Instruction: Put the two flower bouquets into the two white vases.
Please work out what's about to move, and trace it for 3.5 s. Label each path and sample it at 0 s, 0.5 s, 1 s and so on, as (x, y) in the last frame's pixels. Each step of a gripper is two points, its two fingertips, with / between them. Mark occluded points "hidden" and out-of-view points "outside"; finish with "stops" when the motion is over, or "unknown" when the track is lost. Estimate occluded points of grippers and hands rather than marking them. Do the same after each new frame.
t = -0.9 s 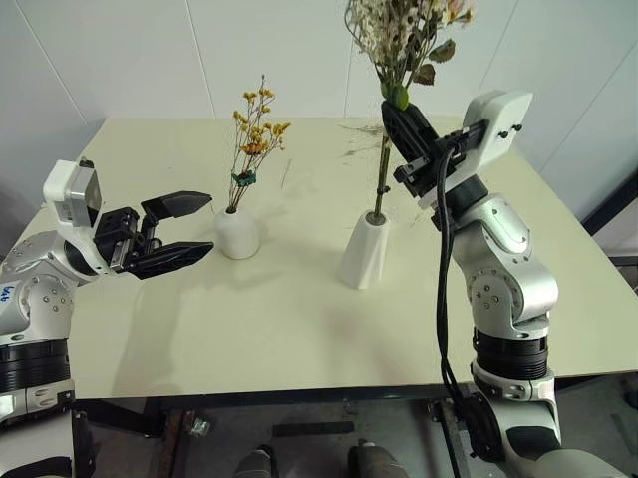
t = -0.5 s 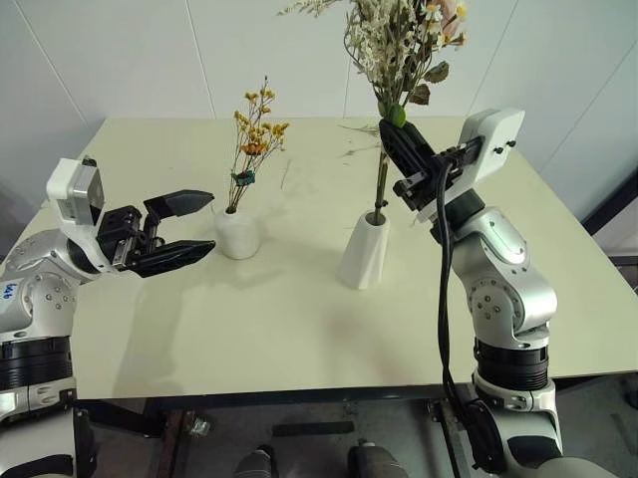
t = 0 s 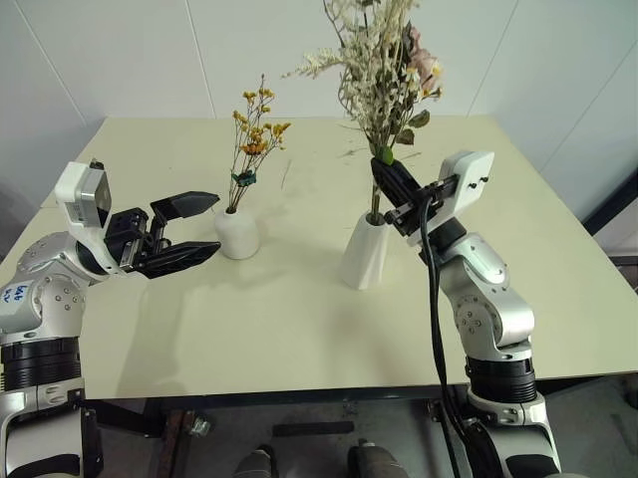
white and pink flower bouquet: (381, 89) (379, 96) (377, 102) (376, 110) (377, 120) (370, 134) (368, 145) (371, 146)
left gripper: (220, 197)/(221, 244) (224, 196)/(226, 242) (228, 195)/(230, 241) (230, 194)/(232, 239) (230, 194)/(233, 239) (230, 194)/(234, 238) (226, 194)/(230, 237) (208, 195)/(213, 238)
right gripper: (372, 159)/(387, 156) (366, 170)/(387, 162) (360, 180)/(388, 167) (362, 187)/(383, 177) (370, 190)/(384, 184) (358, 203)/(389, 185) (386, 231)/(418, 195) (433, 269)/(456, 227)

